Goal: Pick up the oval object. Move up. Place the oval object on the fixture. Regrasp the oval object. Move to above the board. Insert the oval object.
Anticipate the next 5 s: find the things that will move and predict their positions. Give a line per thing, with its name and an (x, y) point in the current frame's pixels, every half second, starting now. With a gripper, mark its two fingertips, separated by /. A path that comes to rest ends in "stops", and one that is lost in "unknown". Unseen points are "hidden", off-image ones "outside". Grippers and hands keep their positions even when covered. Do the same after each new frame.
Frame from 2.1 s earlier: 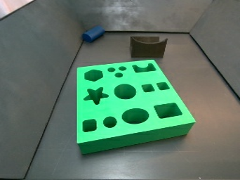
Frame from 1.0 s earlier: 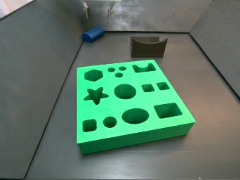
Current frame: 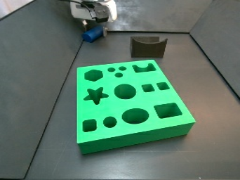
blue oval peg: (93, 34) (94, 34) (94, 34) (94, 33) (93, 26) (91, 16) (89, 7) (90, 0) (102, 1) (114, 4) (126, 7)
gripper: (104, 35)/(89, 33) (103, 37)/(94, 35) (103, 36)/(96, 35) (102, 35)/(95, 34) (101, 28)/(94, 27) (101, 18)/(93, 18) (100, 6)/(92, 5) outside (110, 0)/(100, 1) (122, 6)/(111, 7) (132, 7)/(120, 9)

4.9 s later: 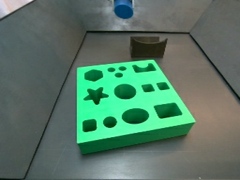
blue oval peg: (123, 8) (135, 1) (145, 0) (151, 5) (149, 24) (149, 37) (149, 38) stops
gripper: (130, 8)/(118, 10) (139, 4)/(128, 4) (149, 3)/(138, 2) (155, 11)/(144, 11) (152, 32)/(142, 32) (152, 45)/(143, 45) (158, 45)/(138, 44) (162, 32)/(140, 31) (165, 18)/(141, 16) (171, 1)/outside (171, 2)/outside

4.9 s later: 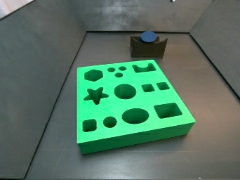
gripper: (171, 2)/outside (170, 2)/outside outside outside outside stops

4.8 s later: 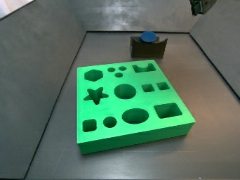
blue oval peg: (148, 38) (148, 38) (148, 38) (148, 38) (148, 38) (150, 33) (154, 19) (159, 3) hidden hidden hidden
gripper: outside (163, 3)/(137, 2) (159, 20)/(136, 20) (158, 33)/(136, 33) (158, 40)/(137, 40) (155, 36)/(145, 36) (161, 19)/(150, 18) outside outside outside outside

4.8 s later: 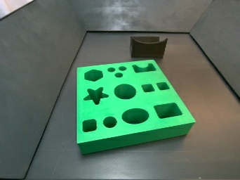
blue oval peg: hidden hidden hidden hidden (131, 1) (134, 10) (133, 23) (135, 37) (135, 56) (132, 75) (133, 81)
gripper: outside outside outside outside outside outside (148, 11)/(122, 10) (151, 30)/(125, 30) (148, 53)/(124, 53) (144, 72)/(121, 73) (144, 77)/(122, 78)

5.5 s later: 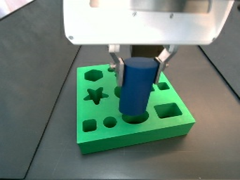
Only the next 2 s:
blue oval peg: (137, 86) (145, 95) (144, 94) (142, 96) (142, 99)
gripper: (148, 83)/(128, 84) (156, 91)/(136, 92) (154, 90)/(135, 91) (149, 93)/(129, 94) (153, 96)/(134, 97)

